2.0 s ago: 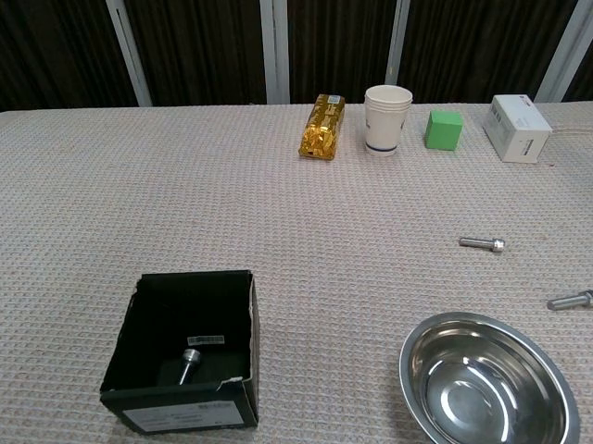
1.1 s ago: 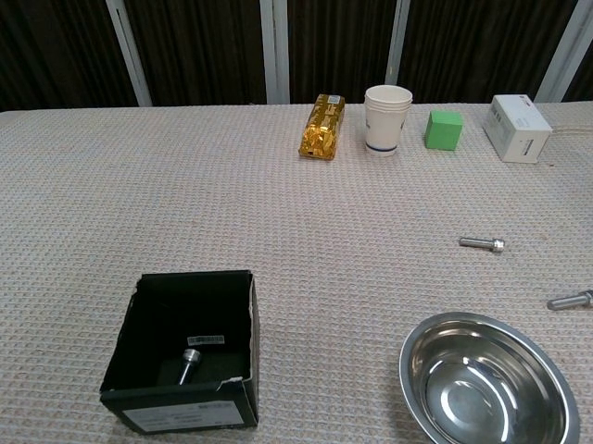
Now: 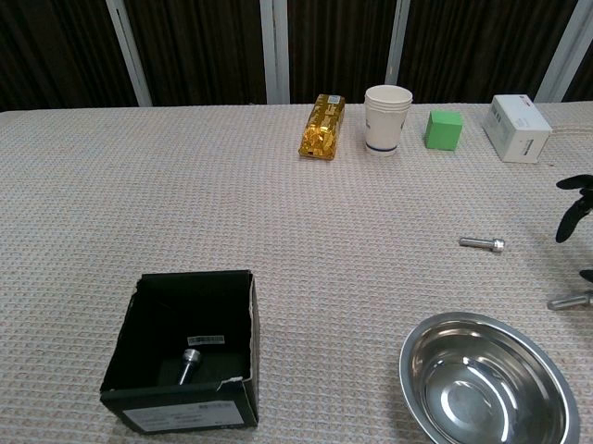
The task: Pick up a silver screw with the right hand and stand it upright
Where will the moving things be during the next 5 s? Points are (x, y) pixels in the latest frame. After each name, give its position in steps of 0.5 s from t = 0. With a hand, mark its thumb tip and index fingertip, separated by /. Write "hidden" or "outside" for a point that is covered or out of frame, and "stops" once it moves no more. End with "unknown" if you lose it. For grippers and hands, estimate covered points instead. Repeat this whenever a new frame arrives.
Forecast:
silver screw: (573, 301) (573, 301) (573, 301) (573, 301) (573, 301) (573, 301) (572, 301) (572, 287) (582, 264) (583, 239) (589, 228)
five-fingered robot hand: (582, 274)/(560, 240) (584, 299)/(569, 273) (576, 311)/(566, 290) (566, 313)/(555, 292) (560, 308)/(552, 290) (559, 310)/(552, 294) (558, 309)/(553, 295) (561, 288)/(557, 272) (578, 263)/(575, 249) (580, 232)/(580, 221) (591, 224)/(591, 211)

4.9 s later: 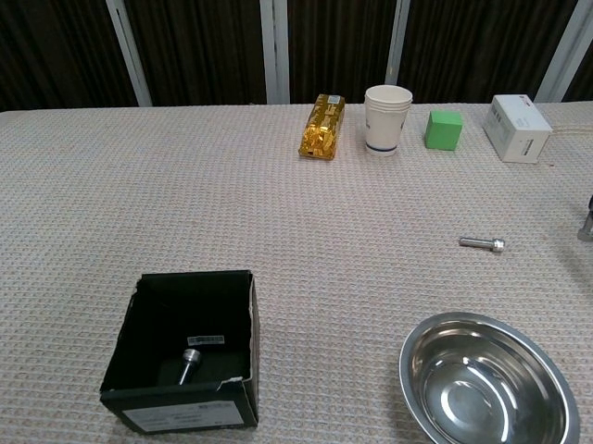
silver screw: (588, 225) (590, 242) (590, 252) stops
five-fingered robot hand: (591, 220)/(591, 207) (591, 238)/(591, 224) (591, 247)/(591, 234) (591, 248)/(591, 233) (591, 241)/(591, 218) (591, 244)/(577, 200) (566, 205)/(539, 151) (504, 216)/(485, 172) (470, 239)/(462, 207) (473, 241)/(471, 220) (465, 248)/(465, 232)

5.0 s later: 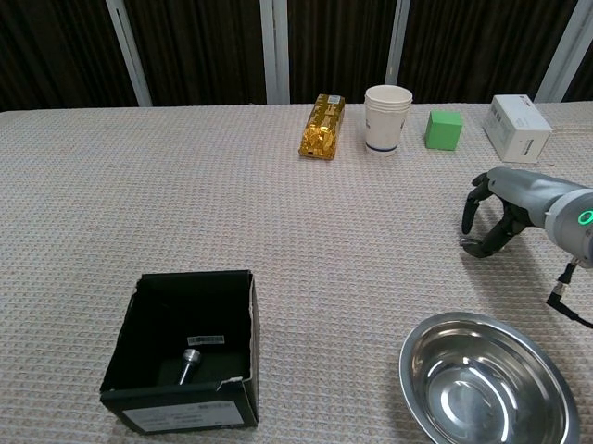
silver screw: (483, 244) (483, 244) (483, 244) (483, 244) (481, 241) (474, 229) (466, 221) stops
five-fingered robot hand: (465, 248)/(465, 232) (468, 247)/(471, 235) (467, 249)/(470, 237) (467, 249)/(470, 237) (466, 241)/(469, 230) (464, 228)/(468, 217) (463, 220)/(469, 209) (464, 221)/(470, 211) (467, 222)/(473, 213) (469, 224)/(468, 212) (465, 225)/(461, 190)

